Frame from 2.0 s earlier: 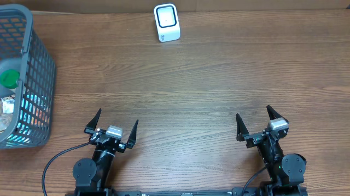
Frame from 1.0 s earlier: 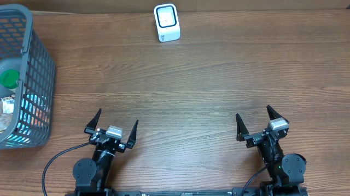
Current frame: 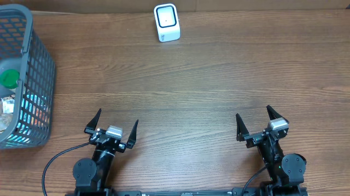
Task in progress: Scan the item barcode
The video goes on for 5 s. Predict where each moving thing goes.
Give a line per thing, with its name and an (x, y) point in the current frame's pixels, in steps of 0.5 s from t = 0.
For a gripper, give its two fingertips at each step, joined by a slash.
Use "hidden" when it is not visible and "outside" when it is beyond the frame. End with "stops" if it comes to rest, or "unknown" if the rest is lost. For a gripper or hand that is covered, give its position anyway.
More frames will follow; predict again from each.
robot's left gripper: (102, 111)/(132, 119) (104, 111)/(133, 119) (105, 112)/(133, 118) (97, 100)/(129, 108) (105, 73)/(135, 82) (113, 64)/(140, 73) (52, 50)/(89, 41) outside/(6, 52) outside/(1, 51) outside/(6, 51) outside/(7, 50)

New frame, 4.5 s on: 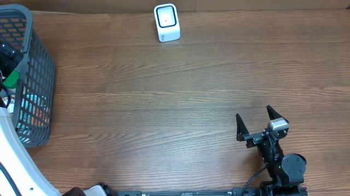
robot's left gripper: outside/(6, 51) outside/(7, 50) outside/(7, 50) outside outside outside outside outside outside outside outside

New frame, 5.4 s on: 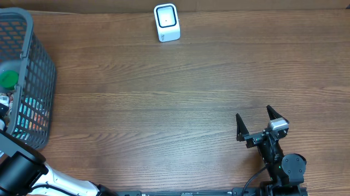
beige and brown snack pouch: (5, 108) (6, 94) (7, 86) (7, 86) (7, 84) (8, 83) (8, 88) stops
robot's left gripper: outside outside outside outside outside outside/(1, 97) outside outside outside outside outside/(0, 99)

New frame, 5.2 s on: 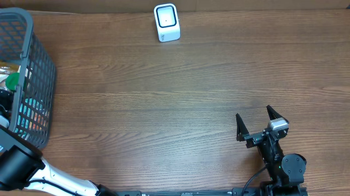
beige and brown snack pouch: (8, 89) (8, 88) hidden hidden (137, 49) (161, 73) (182, 90) (192, 94) (199, 96) stops
robot's left gripper: outside/(3, 95) outside outside outside (93, 49)/(94, 48) (153, 81)/(154, 80) (173, 92)/(175, 91) (169, 96)/(180, 90) (131, 52)/(148, 46) outside outside

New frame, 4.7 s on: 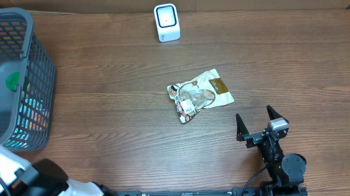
small jar with green lid: (17, 83) (17, 83) hidden hidden hidden hidden hidden (8, 65) (46, 66) (83, 67) (119, 73)
robot's left gripper: outside outside (2, 80)/(26, 64) (6, 88)/(31, 74) (12, 86)/(32, 74) (21, 88)/(34, 80) (22, 88)/(34, 80) outside/(3, 52) outside (48, 48)/(65, 41) (117, 71)/(131, 69)

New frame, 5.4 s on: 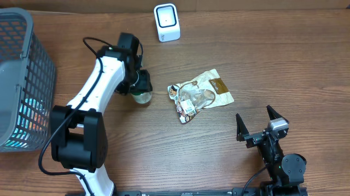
robot's left gripper: (133, 90)/(146, 89) (131, 92)/(150, 91) (83, 36)/(109, 28) outside outside/(3, 83) outside/(10, 87) (2, 114)/(19, 87) (8, 117)/(24, 89) outside/(10, 84) outside/(14, 88) (15, 116)/(32, 102)

